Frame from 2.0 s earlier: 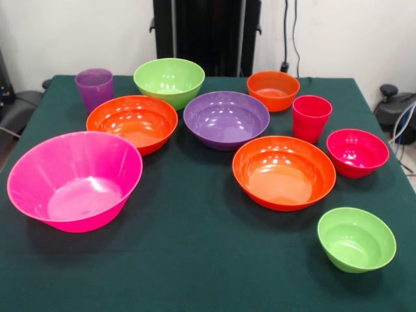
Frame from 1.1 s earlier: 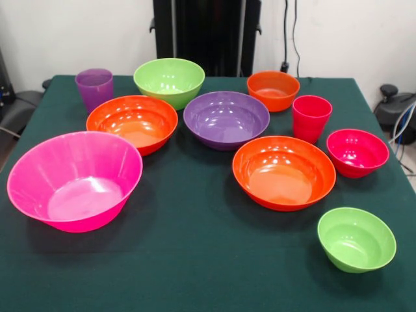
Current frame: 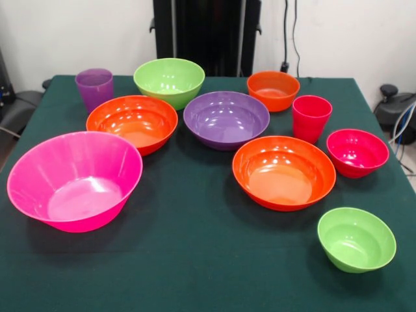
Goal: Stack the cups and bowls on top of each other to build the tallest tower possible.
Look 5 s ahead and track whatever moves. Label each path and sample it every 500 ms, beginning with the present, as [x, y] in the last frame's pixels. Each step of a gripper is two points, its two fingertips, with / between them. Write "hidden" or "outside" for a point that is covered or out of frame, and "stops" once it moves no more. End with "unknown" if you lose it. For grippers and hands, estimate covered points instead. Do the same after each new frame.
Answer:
robot gripper: outside outside outside outside outside outside [25, 16]/[54, 9] [39, 25]/[67, 17] [62, 29]/[89, 21] [85, 35]/[111, 28] [97, 40]/[124, 34]

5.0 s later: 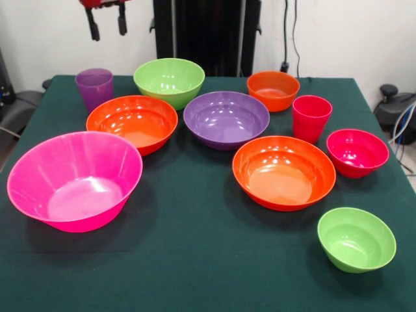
robot gripper: [96, 40]/[124, 34] [106, 45]/[133, 40] [124, 54]/[149, 48] [144, 66]/[169, 60] [161, 74]/[185, 67] [168, 80]/[191, 73] [165, 85]/[189, 78] [161, 84]/[185, 77] [153, 74]/[179, 69] [154, 65]/[180, 60] [167, 62]/[192, 57]

